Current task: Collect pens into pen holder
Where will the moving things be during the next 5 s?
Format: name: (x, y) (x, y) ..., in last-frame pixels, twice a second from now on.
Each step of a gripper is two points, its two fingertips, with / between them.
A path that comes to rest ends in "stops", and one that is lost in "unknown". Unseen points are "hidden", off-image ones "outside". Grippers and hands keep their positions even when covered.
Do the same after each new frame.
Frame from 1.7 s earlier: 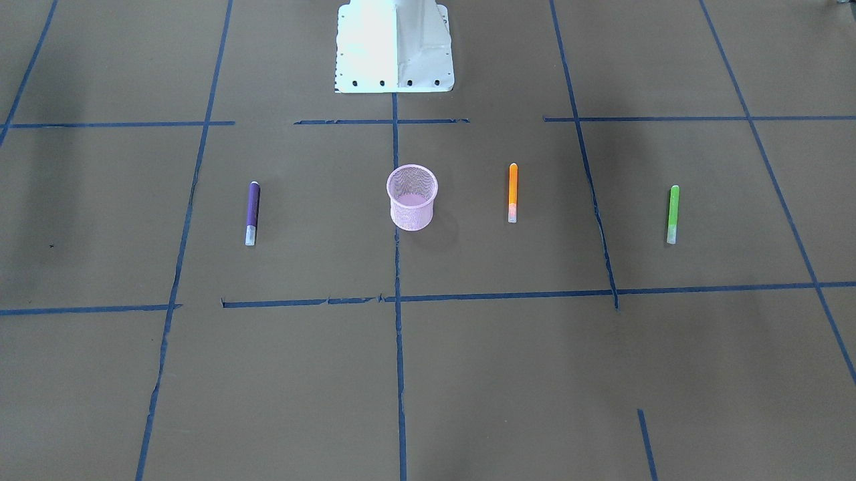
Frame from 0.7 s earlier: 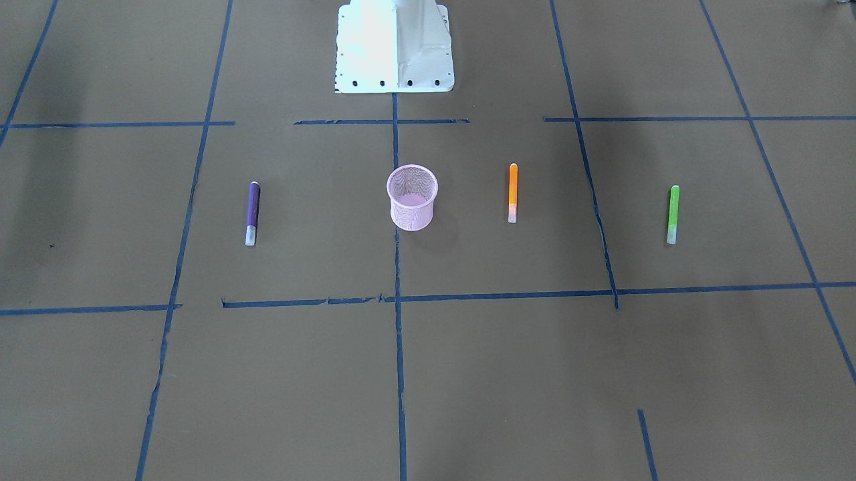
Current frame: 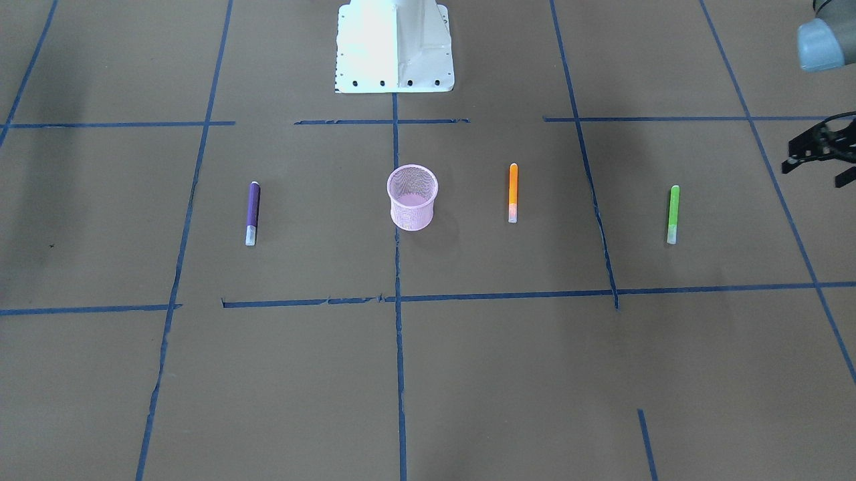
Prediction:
green highlighter pen: (673, 214) (673, 214) (673, 214) (673, 214) (668, 215) (660, 217) (653, 219) (586, 199) (509, 175) (452, 162) (421, 164)
robot's left gripper: (835, 182)/(786, 169) (734, 203)/(691, 187) (703, 221)/(661, 206) (695, 222)/(661, 211) (691, 222)/(661, 212) (679, 220)/(669, 217) (660, 223)/(652, 220) (598, 200)/(590, 194) (513, 173)/(504, 167) (443, 160)/(434, 154) (425, 170)/(416, 165)

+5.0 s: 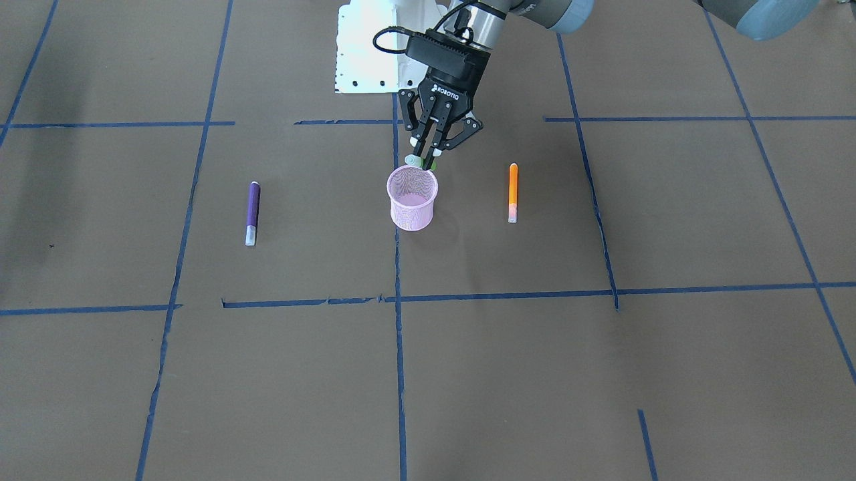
green highlighter pen: (421, 163) (416, 176) (410, 189) (410, 194) stops
robot's left gripper: (425, 168)/(416, 164) (415, 186)/(402, 180) (424, 181)/(379, 159) (455, 198)/(409, 179) (491, 195)/(444, 175) (508, 190)/(460, 171) (508, 188)/(459, 171) (507, 187)/(458, 170) (507, 185)/(458, 167) (514, 183)/(465, 165) (516, 182)/(467, 165)

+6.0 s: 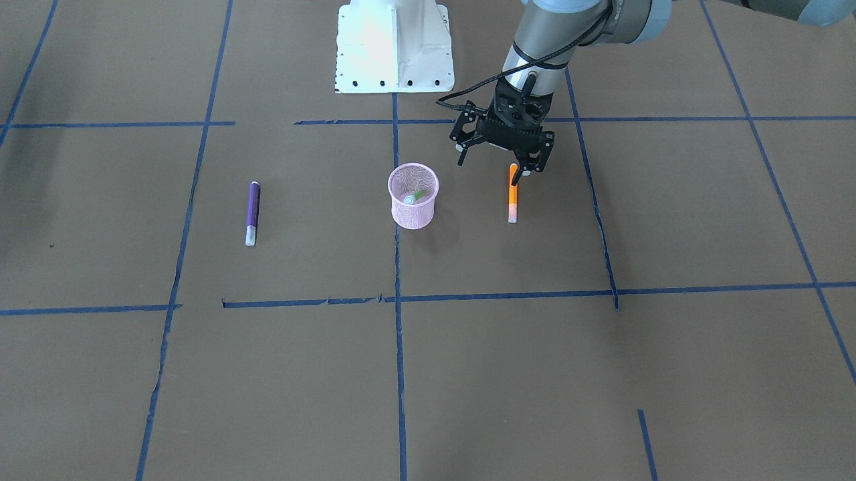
yellow highlighter pen: hidden hidden hidden (312, 151) (350, 155) (391, 159) (404, 178) (412, 196) stops
robot's left gripper: (512, 181)/(464, 162) (511, 180)/(463, 161) (512, 180)/(463, 161) (524, 185)/(475, 166) (534, 190)/(484, 172) (534, 190)/(484, 172) (536, 192)/(486, 175) (546, 198)/(498, 186) (535, 195)/(491, 183) stops
robot's right gripper: outside (6, 186)/outside (116, 172)/(106, 176) (302, 155)/(293, 161) (389, 139)/(380, 143) (404, 158)/(394, 161) (415, 156)/(388, 166) (421, 143)/(373, 164) (361, 178)/(315, 197) (282, 189)/(237, 206) (265, 186)/(221, 202)

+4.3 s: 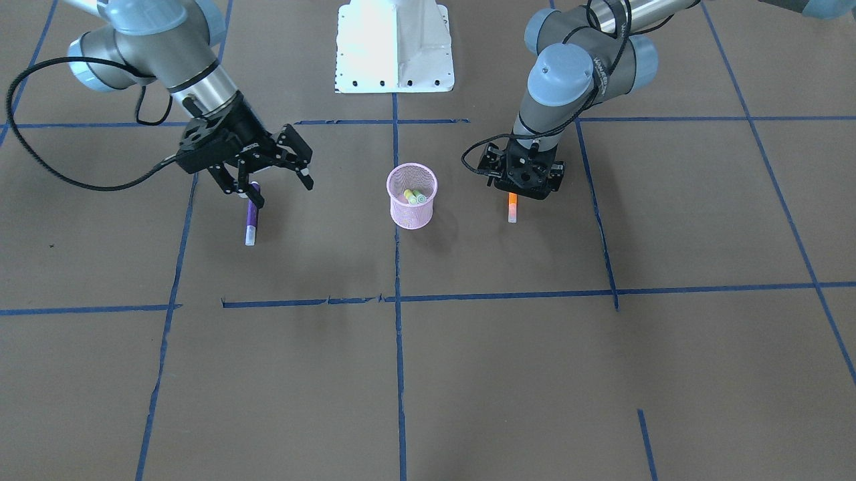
orange highlighter pen: (512, 192) (512, 192) (509, 192) (504, 190) (476, 186) (432, 180) (423, 177) (419, 174) (415, 174) (412, 186) (408, 198)
robot's left gripper: (534, 194)/(492, 183) (533, 195)/(493, 185) (526, 196)/(502, 190) (515, 193)/(507, 191) (483, 192)/(475, 189) (436, 186)/(428, 181) (419, 172)/(410, 167) (417, 174)/(409, 169) (417, 176)/(408, 171) (419, 177)/(405, 168) (426, 179)/(409, 166)
robot's right gripper: (312, 189)/(267, 206) (267, 186)/(222, 203) (265, 185)/(221, 202) (263, 187)/(219, 203) (259, 186)/(215, 203) (257, 188)/(213, 203) (254, 192)/(209, 207) (250, 195)/(205, 209) (250, 196)/(205, 210) (251, 196)/(206, 210) (257, 209)/(214, 218)

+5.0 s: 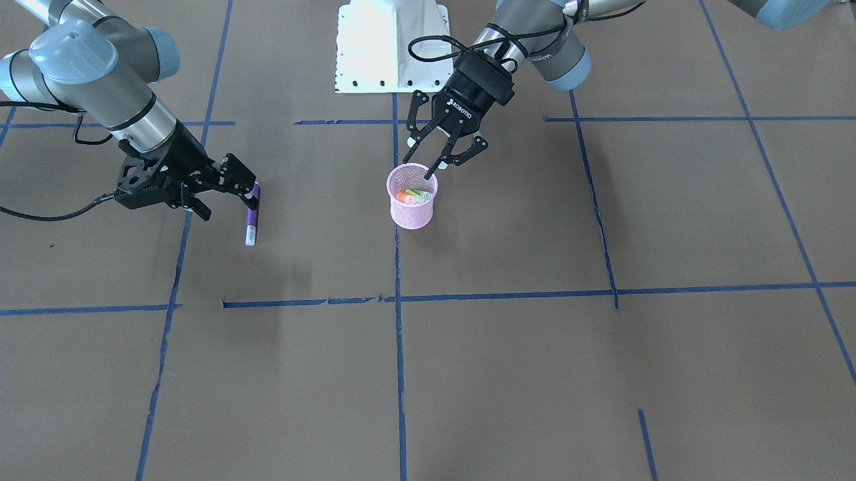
purple highlighter pen: (251, 214) (251, 214) (251, 214) (251, 214) (251, 214) (251, 214) (257, 211) (284, 196) (324, 179) (366, 161) (382, 164)
robot's left gripper: (424, 176)/(407, 164) (475, 210)/(438, 186) (502, 217)/(458, 192) (504, 215)/(459, 190) (504, 215)/(459, 190) (503, 216)/(459, 191) (504, 216)/(460, 192) (503, 215)/(459, 190) (503, 215)/(459, 190) (510, 214)/(466, 189) (514, 212)/(470, 188)
robot's right gripper: (256, 208)/(213, 218) (275, 219)/(231, 221) (275, 211)/(229, 214) (279, 204)/(236, 209) (272, 210)/(233, 214) (264, 214)/(239, 216) (257, 215)/(249, 216) (286, 202)/(277, 202) (351, 171)/(342, 172) (387, 159)/(378, 161) (391, 169)/(382, 171)

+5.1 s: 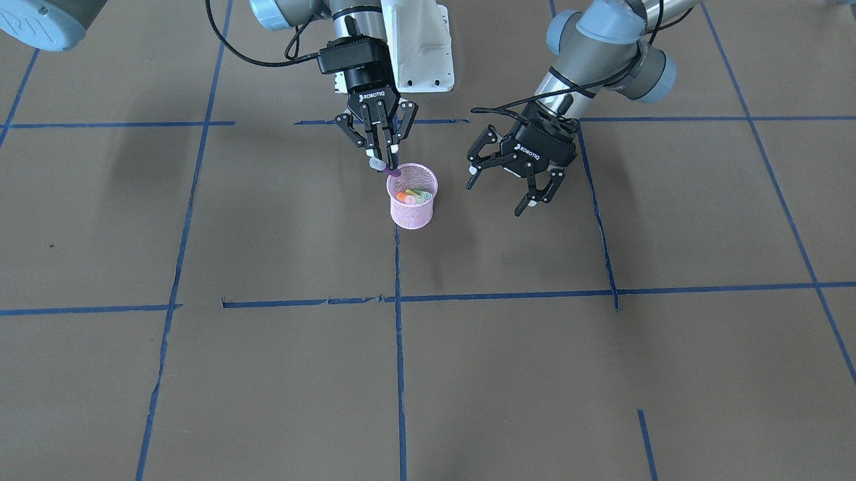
purple highlighter pen: (384, 167) (391, 176) (398, 185) (403, 191) stops
robot's left gripper: (514, 212)/(471, 188) (514, 212)/(470, 188) (527, 219)/(484, 195) (616, 236)/(570, 216) (724, 240)/(673, 220) (847, 209)/(790, 193) outside/(836, 170) outside/(848, 163) outside/(846, 153) outside/(850, 143) outside/(852, 144)
robot's right gripper: (394, 172)/(384, 173) (402, 175)/(384, 178) (413, 157)/(362, 169) (336, 189)/(285, 201) (199, 208)/(145, 222) (57, 224)/outside outside outside outside outside outside

